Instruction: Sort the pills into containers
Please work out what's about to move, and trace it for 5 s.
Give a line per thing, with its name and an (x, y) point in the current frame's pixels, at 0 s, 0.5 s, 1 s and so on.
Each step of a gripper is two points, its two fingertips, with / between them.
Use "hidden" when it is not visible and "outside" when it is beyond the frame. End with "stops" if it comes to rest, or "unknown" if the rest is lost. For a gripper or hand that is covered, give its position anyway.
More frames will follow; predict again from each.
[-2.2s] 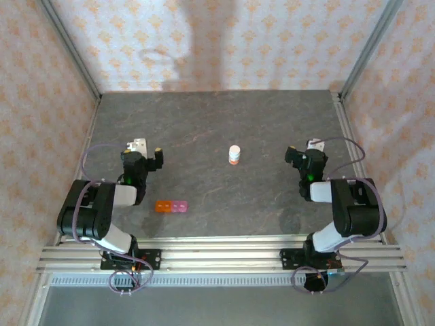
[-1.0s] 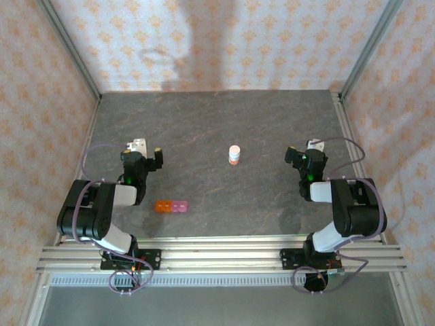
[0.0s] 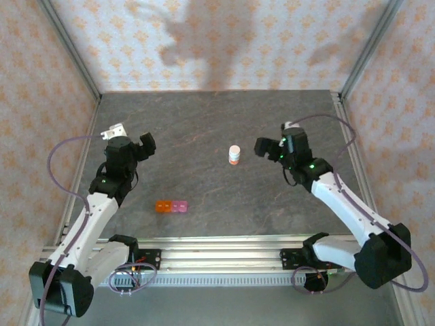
orange and pink pill organizer: (171, 206) (171, 206) (171, 206) (171, 206) (171, 206) (171, 204) (174, 198) (184, 196) stops
robot's left gripper: (120, 145)/(145, 135) (126, 170)/(149, 159) (131, 174)/(153, 162) (130, 175)/(151, 163) (125, 175)/(145, 161) (126, 175)/(145, 160) (128, 174)/(147, 160) (133, 173)/(152, 160) stops
robot's right gripper: (261, 142)/(284, 147) (218, 181)/(236, 173) (188, 206)/(201, 191) (177, 214)/(188, 195) (175, 214)/(184, 197) (176, 211)/(183, 198) (183, 208)/(188, 200) (193, 204)/(198, 198) (193, 206)/(199, 198) (191, 208)/(200, 197) (190, 208)/(199, 197)

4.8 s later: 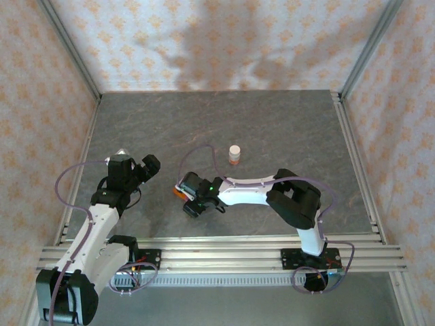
orange and pink pill organizer: (186, 198) (185, 197) (193, 189) (200, 178) (202, 175) stops
robot's left gripper: (136, 175)/(154, 161) (136, 175)/(154, 161) (153, 173)/(168, 160) (178, 167)/(190, 155) (188, 165)/(199, 153) (191, 163)/(200, 151) (192, 162)/(201, 149) (196, 160)/(202, 147) (189, 164)/(198, 151) (191, 166)/(201, 153) (192, 164)/(202, 151)
robot's right gripper: (190, 208)/(199, 197) (192, 204)/(196, 198) (200, 194)/(206, 189) (203, 187)/(210, 184) stops

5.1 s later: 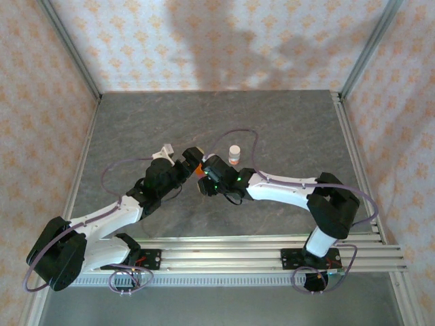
robot's right gripper: (203, 184)/(210, 181) (202, 183)/(209, 180) (201, 183)/(207, 181) (201, 184)/(208, 181) (201, 184)/(208, 182) (202, 185)/(208, 183) (202, 186)/(209, 183) (201, 185)/(208, 183) (204, 186)/(211, 183) (209, 191)/(215, 188) (207, 190)/(214, 186)

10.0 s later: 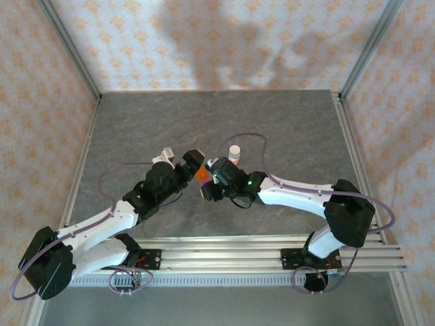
orange and pink pill organizer: (203, 176) (203, 176) (203, 176) (203, 176) (203, 177) (203, 178) (203, 182) (203, 189) (208, 185) (213, 181) (215, 179)
robot's left gripper: (193, 169)/(203, 154) (192, 170)/(202, 155) (192, 171)/(203, 156) (194, 168)/(205, 154) (195, 168)/(206, 154) (195, 160)/(202, 145) (174, 171)/(192, 159) (168, 173)/(189, 164) (169, 171)/(190, 162) (169, 172)/(191, 164) (172, 173)/(195, 168)
robot's right gripper: (205, 190)/(211, 187) (205, 190)/(211, 187) (204, 190)/(211, 187) (204, 190)/(211, 187) (205, 190)/(211, 188) (205, 192)/(211, 189) (209, 195)/(215, 191) (208, 200)/(216, 193) (210, 199)/(222, 189) (226, 187)/(239, 180) (236, 181)/(250, 178)

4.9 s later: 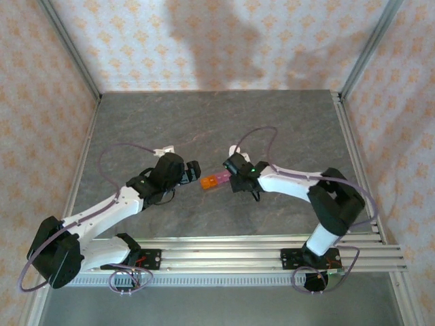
robot's left gripper: (172, 172)/(195, 166) (176, 178)/(200, 179) (176, 179)/(200, 183) (181, 185)/(204, 192) (183, 179)/(206, 187) (177, 175)/(200, 181) (175, 167)/(198, 172) (172, 159)/(195, 163) (175, 160)/(198, 164) (176, 158)/(200, 158) (175, 167)/(199, 166)
robot's right gripper: (237, 183)/(251, 179) (225, 176)/(241, 174) (222, 176)/(238, 174) (221, 175)/(236, 174) (220, 175)/(236, 174) (220, 174)/(235, 173) (219, 174)/(234, 173) (219, 174)/(234, 173) (219, 175)/(234, 173) (223, 157)/(242, 156) (229, 148)/(249, 147)

